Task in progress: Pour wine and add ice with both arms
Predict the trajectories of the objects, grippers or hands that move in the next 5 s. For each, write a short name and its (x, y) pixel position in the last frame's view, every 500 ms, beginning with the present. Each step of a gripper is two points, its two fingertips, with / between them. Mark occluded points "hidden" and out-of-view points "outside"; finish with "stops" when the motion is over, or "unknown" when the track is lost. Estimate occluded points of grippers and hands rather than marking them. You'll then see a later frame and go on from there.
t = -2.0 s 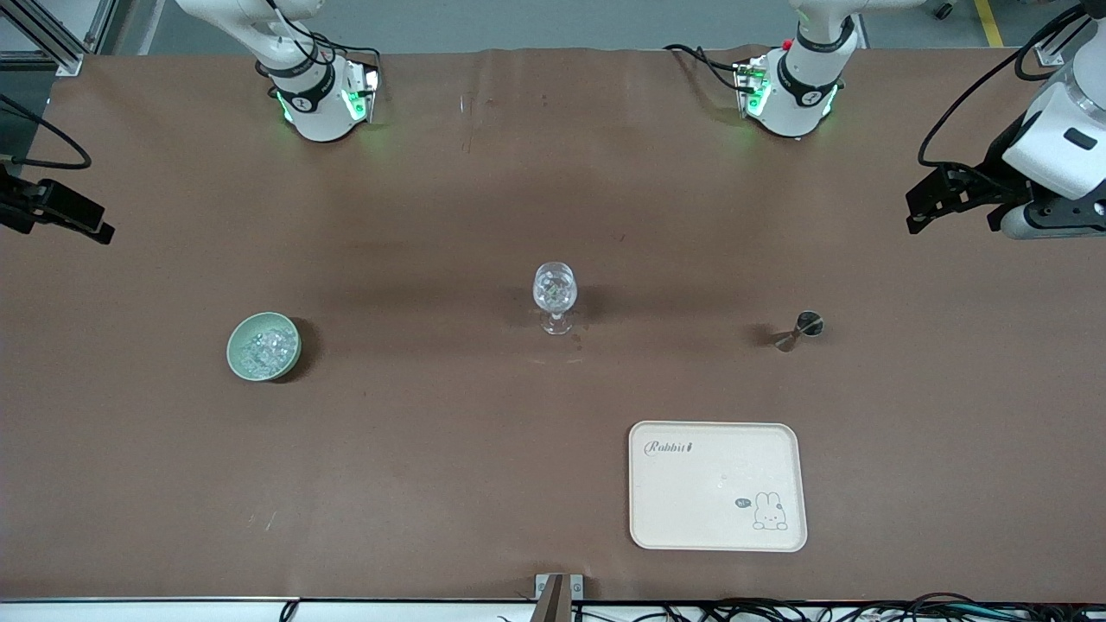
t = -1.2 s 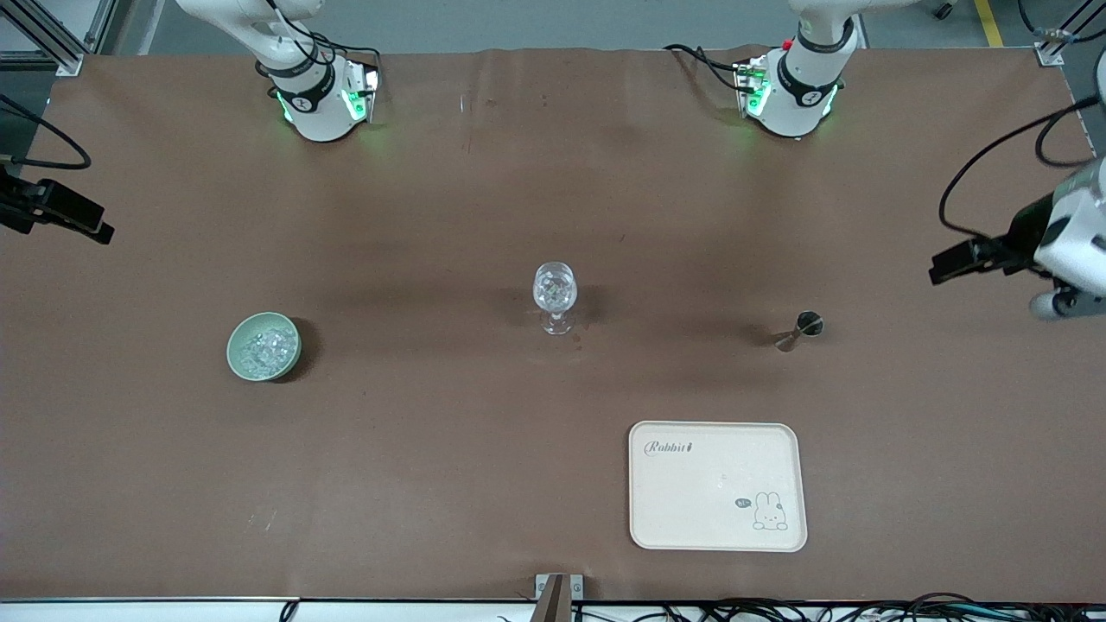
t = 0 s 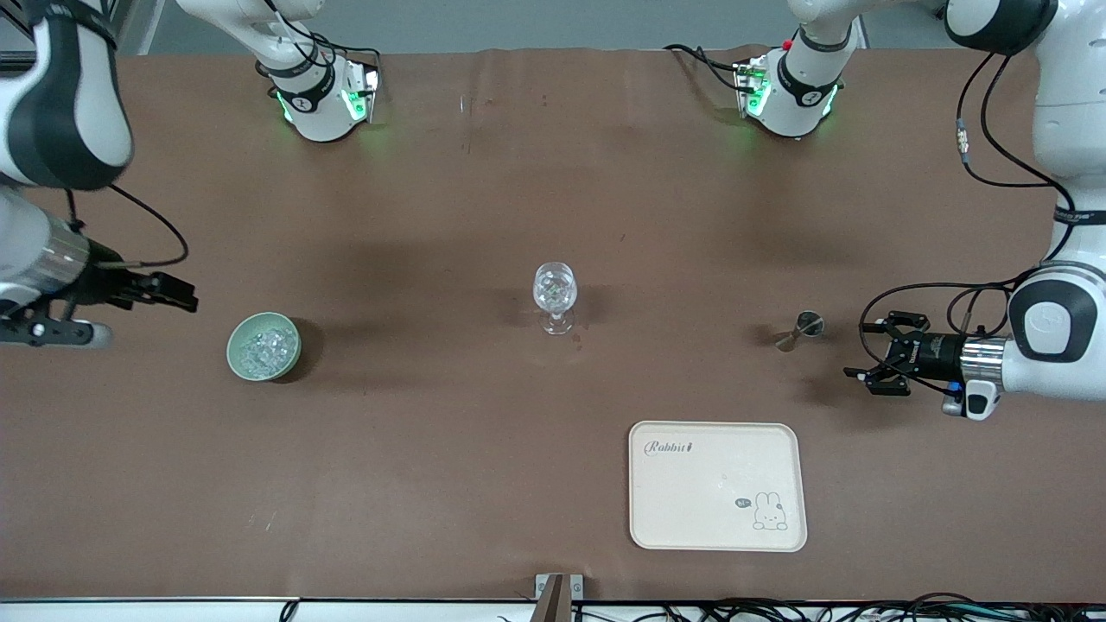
metal jigger: (798, 332) (798, 332) (798, 332) (798, 332) (792, 332) (769, 331) (714, 327) (661, 313) (615, 297) (591, 287) (576, 279)
robot's left gripper: (845, 370)/(858, 329) (809, 365)/(818, 324) (793, 349)/(803, 316) (787, 342)/(795, 319) (787, 335)/(790, 325) (761, 338)/(764, 328) (707, 334)/(711, 324) (654, 323)/(659, 311) (609, 306)/(614, 295) (589, 293)/(593, 282) (583, 290)/(587, 279)
robot's right gripper: (141, 309)/(199, 311) (213, 333)/(261, 334) (241, 341)/(278, 342) (252, 339)/(279, 340) (257, 339)/(280, 340) (260, 339)/(281, 340) (262, 339)/(281, 339) (262, 340)/(280, 340) (265, 340)/(280, 340) (267, 340)/(278, 340) (259, 337)/(271, 337)

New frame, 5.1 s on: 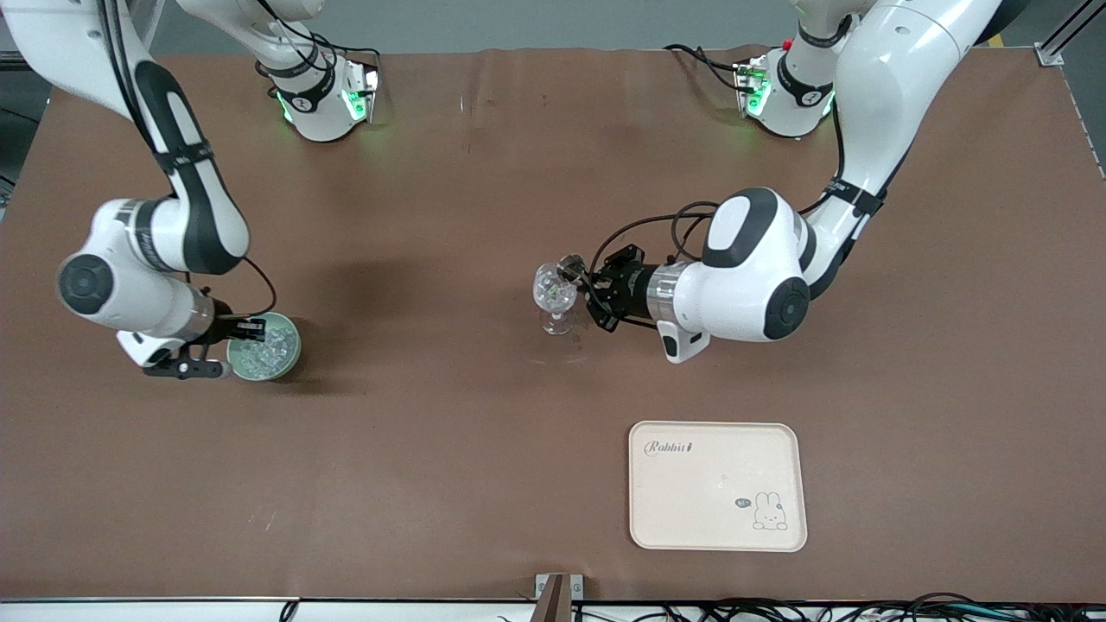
metal jigger: (574, 278) (571, 276) (572, 275) (570, 271) (567, 270) (566, 272) (565, 273) (572, 281) (617, 333) (695, 408) (745, 455)
clear ice cube: (261, 337) (165, 297) (87, 250) (73, 235) (73, 235) (73, 235) (73, 235) (73, 235) (89, 235) (190, 235) (372, 233)
robot's left gripper: (581, 289)/(585, 278) (576, 286)/(581, 275) (583, 290)/(587, 279) (582, 287)/(587, 277) (579, 288)/(584, 277) (581, 290)/(585, 280) (581, 292)/(586, 281) (580, 291)/(584, 280) (620, 341)/(622, 328) (703, 434)/(701, 420) (744, 472)/(739, 459)
robot's right gripper: (252, 338)/(264, 338) (159, 303)/(175, 304) (76, 235)/(95, 236) (75, 233)/(94, 234) (75, 234)/(94, 234) (75, 234)/(94, 234) (75, 234)/(94, 234) (75, 234)/(94, 234) (78, 233)/(96, 234) (180, 227)/(198, 228) (365, 226)/(382, 229)

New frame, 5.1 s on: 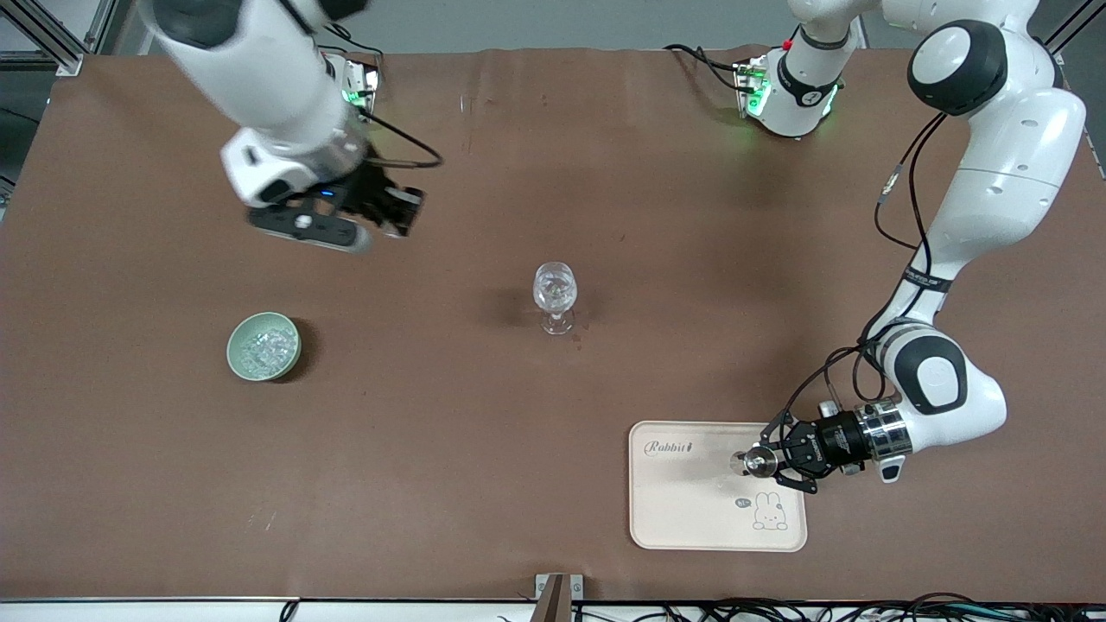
clear ice cube: (396, 233) (512, 265) (546, 284) (560, 285) stops
robot's left gripper: (745, 473)/(741, 461) (746, 475)/(742, 463) (747, 478)/(741, 464) (773, 495)/(753, 449) (810, 475)/(808, 426) (829, 447)/(843, 400) (827, 377)/(871, 339) (867, 310)/(933, 293) (922, 261)/(999, 255) (943, 226)/(1025, 224) (943, 227)/(1025, 227)
robot's right gripper: (387, 229)/(404, 232) (500, 258)/(514, 262) (523, 282)/(536, 286) (540, 274)/(553, 279) (544, 272)/(557, 277) (542, 273)/(562, 280) (528, 269)/(573, 285) (408, 283)/(464, 310) (189, 284)/(250, 313) (37, 249)/(110, 266) (16, 230)/(90, 242)

